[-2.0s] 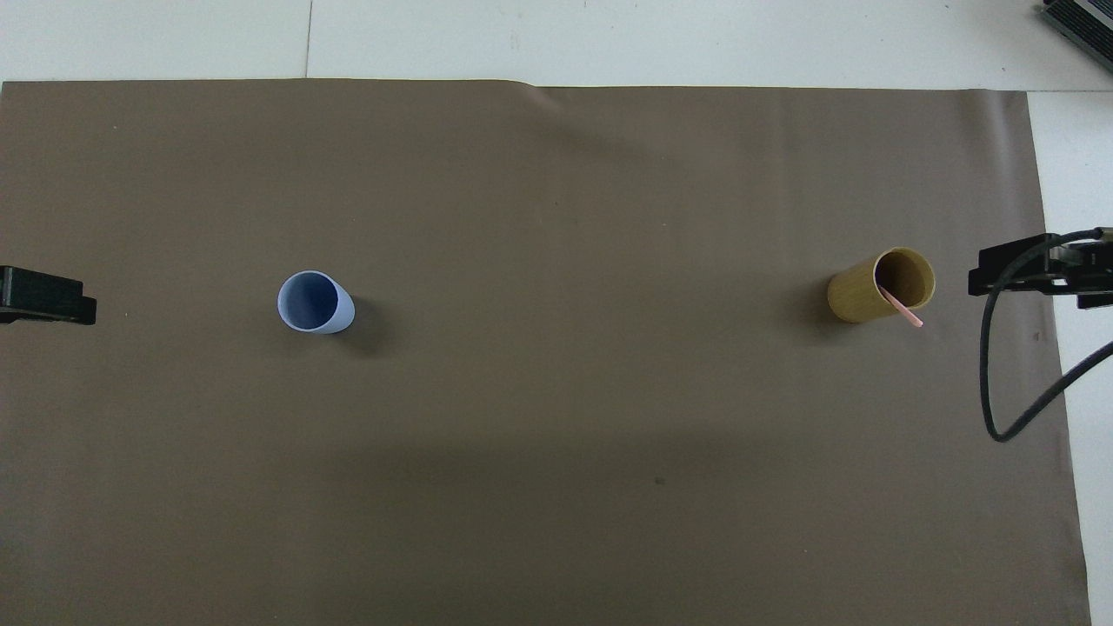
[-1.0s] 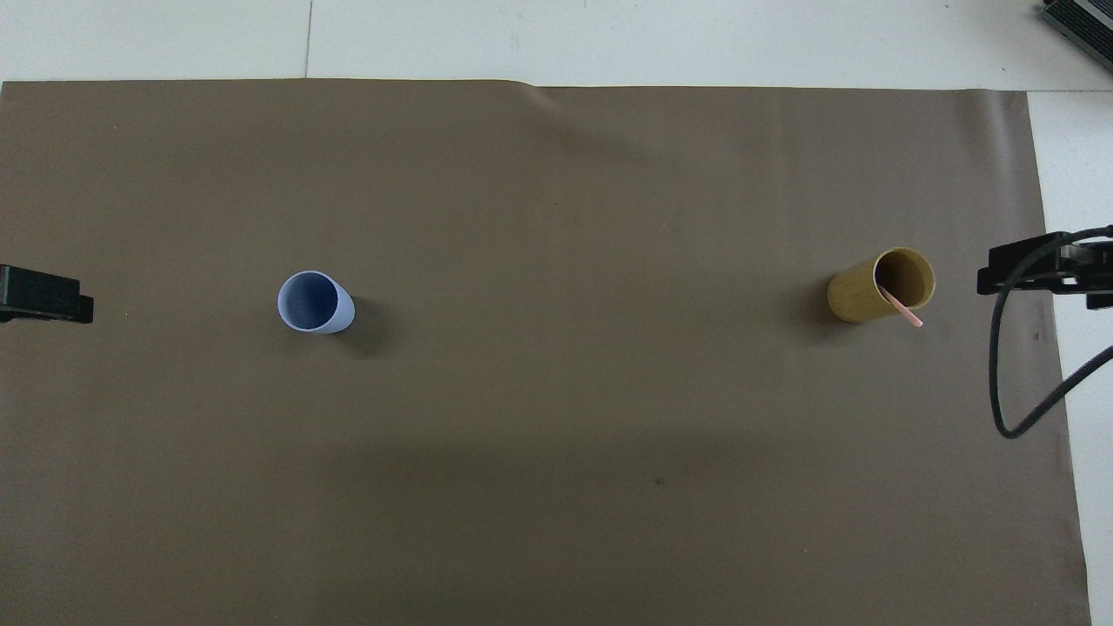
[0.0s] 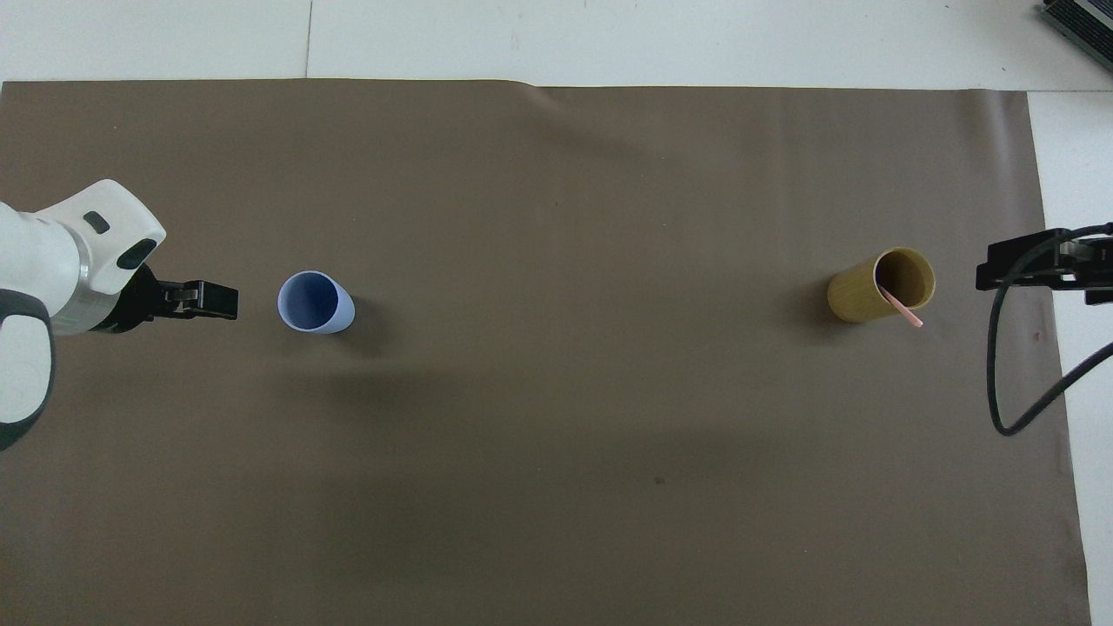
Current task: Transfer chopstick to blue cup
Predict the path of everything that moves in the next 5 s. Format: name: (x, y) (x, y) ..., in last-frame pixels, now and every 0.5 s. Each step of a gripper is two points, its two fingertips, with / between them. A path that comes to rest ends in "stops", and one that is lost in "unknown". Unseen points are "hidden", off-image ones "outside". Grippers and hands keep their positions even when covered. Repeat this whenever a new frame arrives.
blue cup: (315, 303) (315, 303) (315, 303) (310, 286) (361, 261) (494, 279) (565, 286) (609, 292) (621, 294) stops
pink chopstick: (890, 299) (890, 299) (890, 299) (890, 299) (890, 299) (890, 299) (890, 299) (890, 299) (890, 299) (892, 290) (894, 275)
tan cylindrical holder: (880, 285) (880, 285) (880, 285) (880, 285) (880, 285) (880, 285) (880, 285) (880, 285) (880, 285) (871, 282) (857, 277)
robot's left gripper: (228, 307)/(150, 310) (307, 291)/(240, 298) (307, 294)/(247, 301) (286, 290)/(281, 290) (307, 244)/(303, 244) (467, 280)/(464, 280) (543, 287)/(539, 288) (584, 292)/(579, 292) (597, 281)/(540, 295) (470, 247)/(394, 269) (323, 258)/(240, 274)
robot's right gripper: (1089, 290)/(986, 278) (1088, 291)/(985, 279) (1087, 291)/(984, 281) (1086, 290)/(983, 280) (1082, 288)/(980, 279) (1054, 281)/(958, 277) (1006, 282)/(920, 286) (963, 301)/(898, 309) (942, 316)/(893, 326) (921, 317)/(914, 318) (955, 296)/(948, 298)

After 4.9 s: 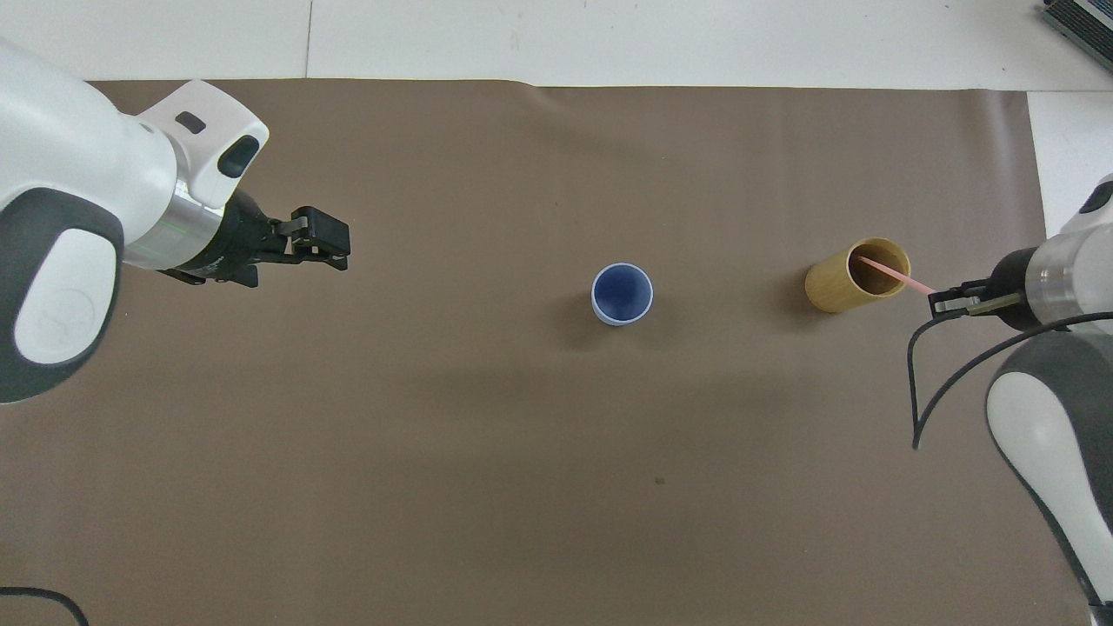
pink chopstick: (896, 275) (877, 273) (777, 293) hidden hidden (623, 325) stops
robot's left gripper: (337, 257)/(254, 274) (201, 283)/(117, 290) (113, 304)/(17, 305) stops
robot's right gripper: (948, 298)/(940, 300) (933, 297)/(924, 298) (809, 312)/(801, 311) (695, 331)/(687, 329) (660, 339)/(653, 337) (642, 319)/(630, 316) (684, 306)/(622, 288) (850, 268)/(764, 248) (882, 280)/(791, 265) (964, 282)/(869, 274) (979, 308)/(880, 301)

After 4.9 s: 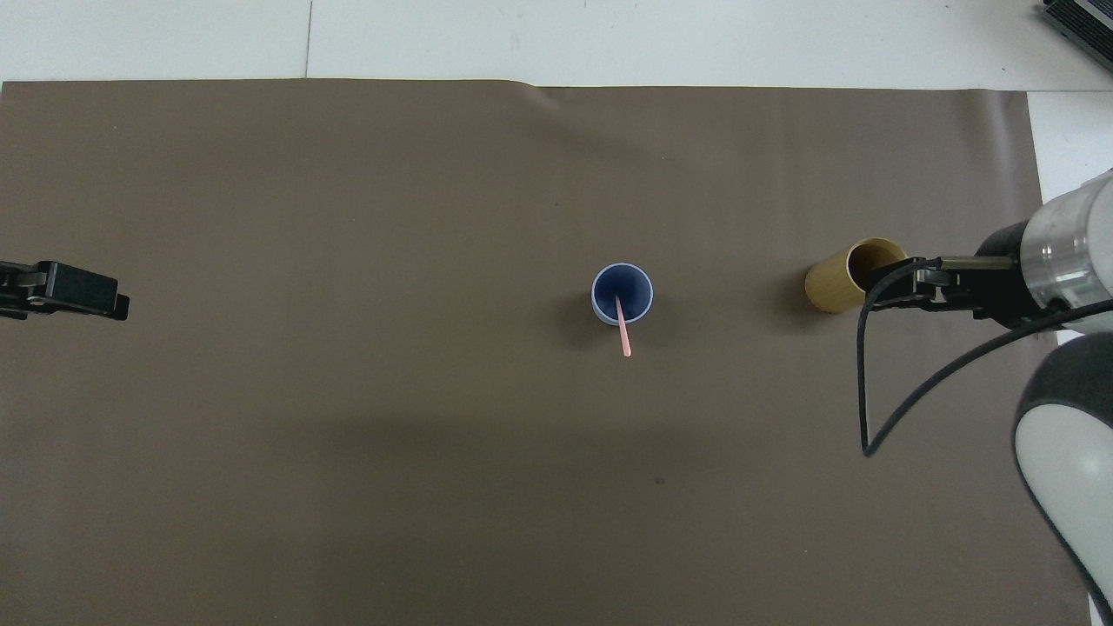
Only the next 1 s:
robot's right gripper: (974, 307)/(876, 300) (1025, 319)/(923, 310) (1030, 316)/(929, 306)

